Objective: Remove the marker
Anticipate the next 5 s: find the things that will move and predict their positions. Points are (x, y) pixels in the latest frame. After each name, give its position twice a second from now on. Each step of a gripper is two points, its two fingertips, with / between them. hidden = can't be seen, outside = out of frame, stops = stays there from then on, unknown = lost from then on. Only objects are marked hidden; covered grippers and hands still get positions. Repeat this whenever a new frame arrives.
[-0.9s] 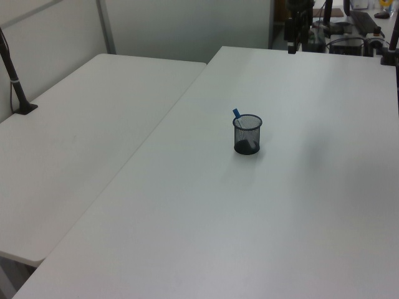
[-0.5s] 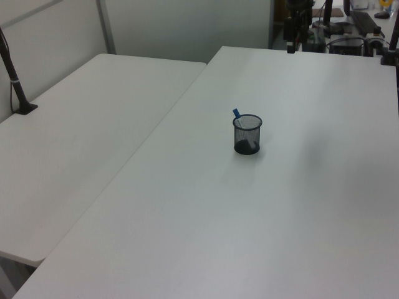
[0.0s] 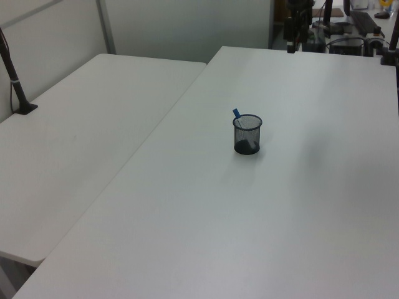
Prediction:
blue-capped white marker: (245, 129) (245, 129) (245, 129) (245, 129) (245, 129) (245, 129) (246, 128) (244, 123) (234, 94) (263, 91) (306, 105)
gripper: (305, 43)/(293, 54) (302, 43)/(290, 54) (268, 65)/(256, 76) (252, 89)/(239, 101) (243, 104)/(231, 115) (241, 110)/(233, 117) (239, 112)/(234, 116) (236, 108)/(233, 111) (227, 76)/(224, 78) (250, 66)/(247, 67) (291, 95)/(291, 97)

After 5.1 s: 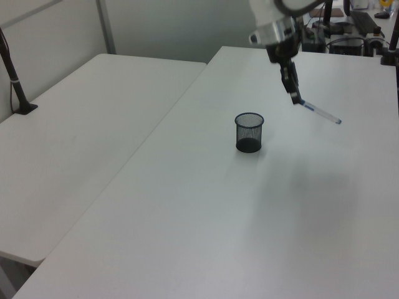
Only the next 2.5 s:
blue-capped white marker: (319, 111) (324, 136) (319, 162) stops
gripper: (298, 105)/(297, 107) (302, 133)/(302, 136) (295, 148)/(296, 154) (287, 134)/(287, 144) (290, 72)/(285, 85) (297, 52)/(287, 63)

